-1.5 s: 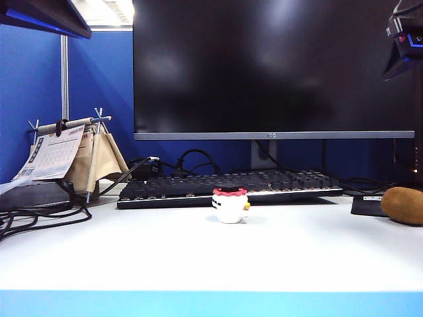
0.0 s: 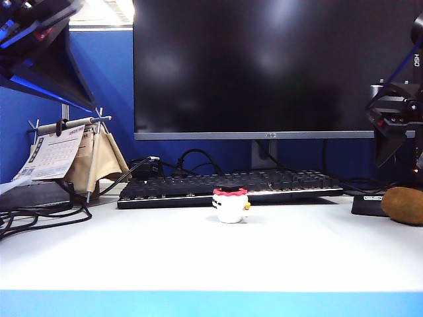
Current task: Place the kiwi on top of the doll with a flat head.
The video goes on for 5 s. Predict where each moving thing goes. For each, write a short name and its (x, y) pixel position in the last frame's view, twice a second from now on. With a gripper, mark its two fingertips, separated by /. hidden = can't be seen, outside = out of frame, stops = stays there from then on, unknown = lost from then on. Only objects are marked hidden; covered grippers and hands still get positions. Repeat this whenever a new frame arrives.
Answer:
brown kiwi: (406, 206) (406, 206) (402, 205) (357, 183) (304, 157) (256, 135) (240, 145) (230, 155) (229, 165) stops
robot's left gripper: (93, 106)/(93, 106) (93, 106)/(93, 106) (95, 104)/(95, 104) (95, 104)/(95, 104) (93, 107)/(93, 107) (93, 107)/(93, 107) (91, 109)/(91, 109) (89, 113)/(89, 113) (87, 116)/(87, 116) stops
robot's right gripper: (377, 166)/(419, 167) (380, 204)/outside (395, 210)/(421, 211) (313, 191)/(334, 196) (254, 132)/(273, 134) (244, 137)/(263, 140) (225, 155)/(245, 158) (220, 158)/(240, 160) (221, 173)/(240, 175) (223, 173)/(242, 173) (223, 170)/(242, 170)

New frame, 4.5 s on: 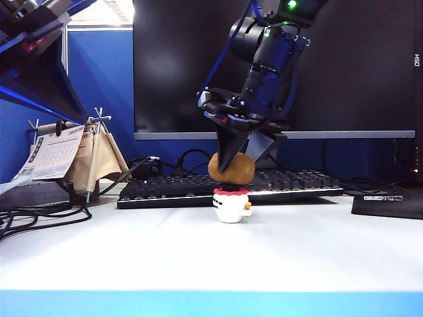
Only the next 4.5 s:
robot's left gripper: (84, 120)/(84, 120) (85, 118)/(85, 118) (86, 117)/(86, 117) (88, 115)/(88, 115) (88, 115)/(88, 115) (79, 100)/(79, 100) outside outside outside outside
robot's right gripper: (223, 172)/(242, 172) (224, 171)/(243, 171) (223, 172)/(242, 173) (220, 172)/(244, 173) (215, 171)/(249, 173) (212, 111)/(247, 116) outside/(269, 13) (377, 26)/(409, 34) outside outside

